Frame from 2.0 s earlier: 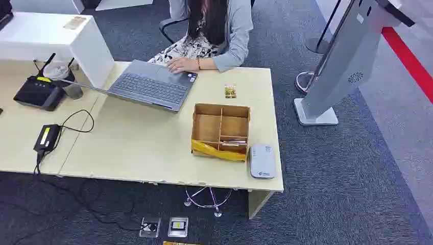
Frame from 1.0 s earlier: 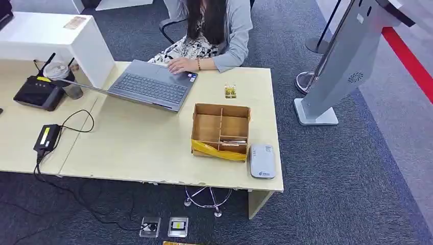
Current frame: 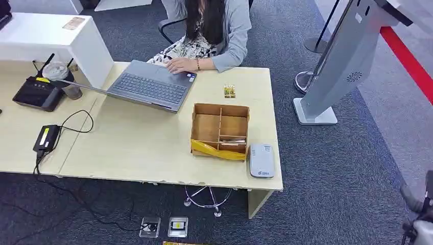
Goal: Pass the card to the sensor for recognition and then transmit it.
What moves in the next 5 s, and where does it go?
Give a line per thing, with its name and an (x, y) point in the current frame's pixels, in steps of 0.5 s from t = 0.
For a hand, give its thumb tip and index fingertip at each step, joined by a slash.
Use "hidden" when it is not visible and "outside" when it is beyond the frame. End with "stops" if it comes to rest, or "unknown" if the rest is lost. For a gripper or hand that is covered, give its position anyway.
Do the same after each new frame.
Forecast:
yellow printed card: (229, 91) (233, 91) (233, 91) (259, 90) (277, 91) (271, 97) (268, 102) (276, 104) (283, 113) (281, 128) (279, 143)
robot hand: (403, 187)/(429, 175) (344, 99)/(373, 81) (298, 97)/(306, 69) (285, 106)/(292, 75) (274, 112)/(279, 81) (271, 106)/(272, 88) (269, 102)/(267, 95) (274, 107)/(269, 102) (280, 116)/(276, 111) (279, 132)/(274, 127) (277, 147)/(272, 142)
human hand on the right: (173, 60)/(166, 65) (186, 57)/(181, 62) (221, 81)/(227, 92) (256, 83)/(254, 89) (281, 86)/(275, 89) (269, 94)/(269, 98) (256, 88)/(260, 92) (234, 31)/(235, 34) (205, 1)/(208, 0) stops
human hand on the left: outside outside (172, 50)/(167, 49) (175, 56)/(170, 56) (178, 60)/(172, 62) stops

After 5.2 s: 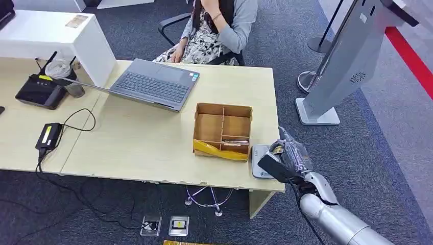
yellow printed card: (279, 150) (281, 152) (283, 154) (284, 144) (280, 116) (262, 102) (246, 97) (242, 96) (226, 90) stops
robot hand: (276, 154)/(271, 148) (278, 156)/(273, 150) (280, 158)/(275, 153) (281, 148)/(277, 142) (277, 120)/(272, 115) (260, 108)/(255, 101) (245, 104)/(241, 95) (243, 107)/(244, 91) (241, 111)/(252, 83) (249, 112)/(261, 89) (240, 135)/(252, 102)
human hand on the right: (202, 1)/(205, 0) (196, 19)/(197, 21) (190, 37)/(189, 41) (189, 40)/(186, 44) (196, 36)/(192, 40) (215, 62)/(217, 68) (233, 87)/(240, 95) (237, 84)/(239, 92) (220, 71)/(218, 78) (193, 45)/(188, 53) (188, 43)/(183, 51)
human hand on the left: (178, 60)/(172, 62) (181, 61)/(175, 62) (184, 61)/(179, 63) (195, 61)/(190, 63) (205, 60)/(200, 63) stops

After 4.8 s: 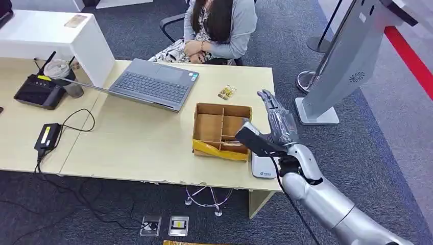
robot hand: (245, 120)/(258, 93) (233, 158)/(243, 116) (222, 169)/(224, 131) (212, 170)/(210, 133) (213, 167)/(212, 130) (217, 164)/(218, 127) (221, 161)/(224, 125) stops

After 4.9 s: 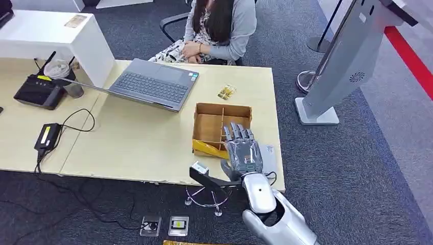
pale card: hidden hidden (236, 142) (236, 142) (236, 142) (236, 142) (235, 143) (233, 145) (231, 144) (229, 124) (229, 104)
robot hand: (223, 161)/(225, 127) (223, 161)/(224, 125) (225, 160)/(227, 126) (229, 160)/(231, 129) (231, 158)/(233, 132) (233, 155)/(234, 136) (235, 153)/(235, 138) (236, 152)/(236, 138) (237, 147)/(236, 134) (236, 122)/(236, 112) (234, 100)/(234, 91)

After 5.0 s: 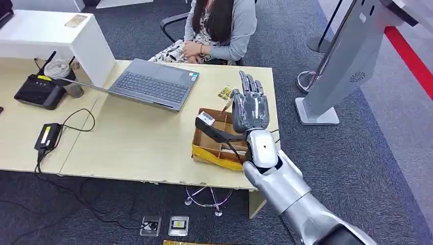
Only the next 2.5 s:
pale card: (229, 104) (228, 99) (228, 95) (225, 93) (232, 96) (233, 99)
robot hand: (234, 100)/(234, 91) (231, 105)/(233, 88) (228, 109)/(233, 86) (222, 114)/(232, 84) (257, 98)/(274, 85) (313, 99)/(327, 93)
human hand on the right: (187, 44)/(183, 51) (202, 58)/(198, 65) (216, 72)/(213, 78) (227, 84)/(230, 88) (229, 87)/(232, 94) (224, 97)/(225, 105)

